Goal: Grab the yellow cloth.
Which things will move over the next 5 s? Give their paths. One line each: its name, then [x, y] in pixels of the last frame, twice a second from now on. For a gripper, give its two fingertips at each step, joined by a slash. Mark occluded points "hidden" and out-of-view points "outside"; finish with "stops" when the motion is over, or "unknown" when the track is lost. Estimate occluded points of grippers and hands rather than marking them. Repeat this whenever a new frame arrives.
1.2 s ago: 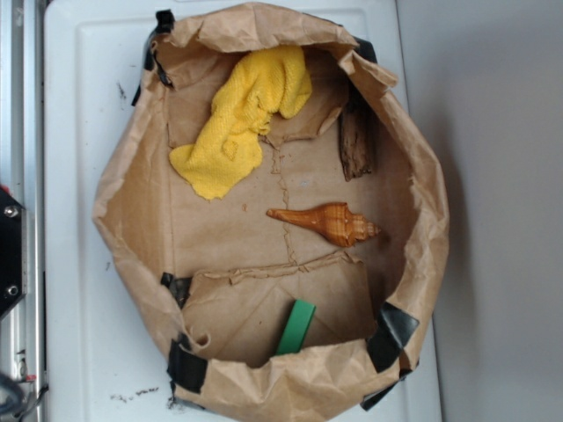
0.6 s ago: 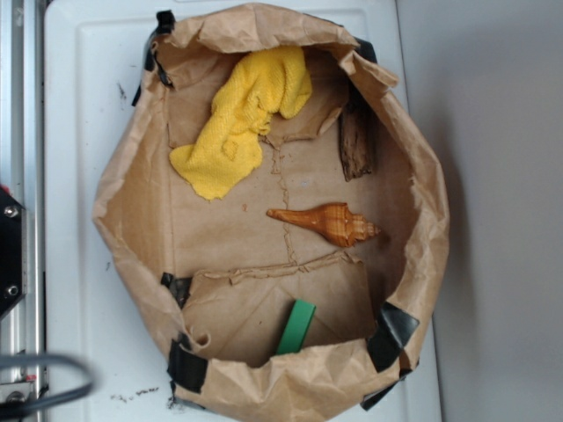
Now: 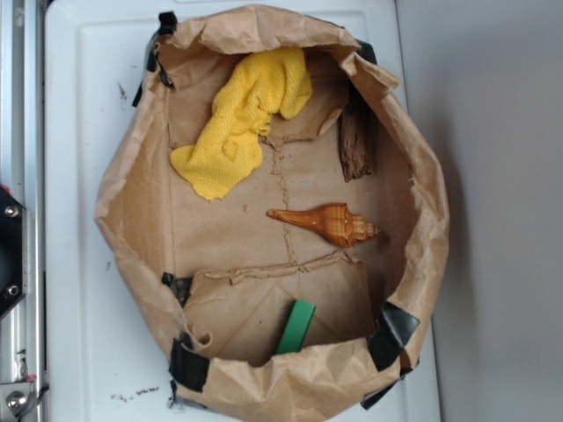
black robot gripper: outside outside outside [108, 144]/[165, 121] [170, 146]/[226, 121] [201, 143]/[256, 116] [213, 113]/[262, 79] [223, 104]/[269, 72] [219, 116]/[266, 81] [219, 120]/[265, 86] [228, 117]/[264, 90]

